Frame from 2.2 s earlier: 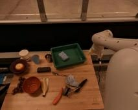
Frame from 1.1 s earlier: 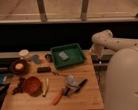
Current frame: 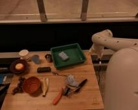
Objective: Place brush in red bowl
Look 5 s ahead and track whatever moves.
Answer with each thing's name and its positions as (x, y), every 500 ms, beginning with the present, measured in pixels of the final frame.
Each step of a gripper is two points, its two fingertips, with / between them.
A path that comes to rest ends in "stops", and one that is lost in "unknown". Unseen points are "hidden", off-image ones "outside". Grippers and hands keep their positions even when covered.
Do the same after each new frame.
black-handled brush: (75, 88) (75, 88) (75, 88) (75, 88) (75, 88) (75, 88) (75, 88) (76, 89) (76, 89) (77, 91) (77, 91)
robot's right gripper: (89, 54)/(99, 56) (81, 60)/(92, 61) (84, 66)/(95, 68) (86, 69)/(97, 71) (85, 74)/(96, 77) (83, 80)/(94, 83) (81, 81)/(92, 85) (81, 82)/(91, 86) (83, 83)/(86, 85) (84, 84)/(85, 84) (84, 84)/(85, 84)

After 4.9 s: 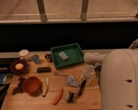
robot's right gripper: (84, 84)/(85, 84) (84, 84)/(85, 84) (84, 84)/(84, 84) (84, 84)/(84, 84) (84, 84)/(84, 84) (84, 84)/(85, 84) (80, 84)/(87, 86) (77, 83)/(91, 87) (76, 83)/(90, 88) (77, 84)/(90, 88) (81, 86)/(86, 87)

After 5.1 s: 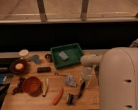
black-handled brush: (77, 94) (76, 92) (75, 85) (69, 76) (60, 69) (52, 66) (48, 69) (46, 71) (46, 71) (43, 71) (40, 71)
robot's right gripper: (82, 86)/(85, 87) (83, 84)/(84, 84) (81, 77)/(82, 77) (74, 67)/(75, 67) (62, 61)/(63, 61) (54, 59)/(55, 59) (47, 64)/(48, 64) (46, 65)/(47, 65) (47, 65)/(48, 65) (47, 56)/(48, 56) (44, 55)/(46, 55)

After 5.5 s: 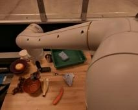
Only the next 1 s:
black-handled brush: (36, 71) (33, 76) (30, 81)
robot's right gripper: (38, 64)/(39, 63) (35, 68)/(36, 68) (32, 74)/(33, 74)

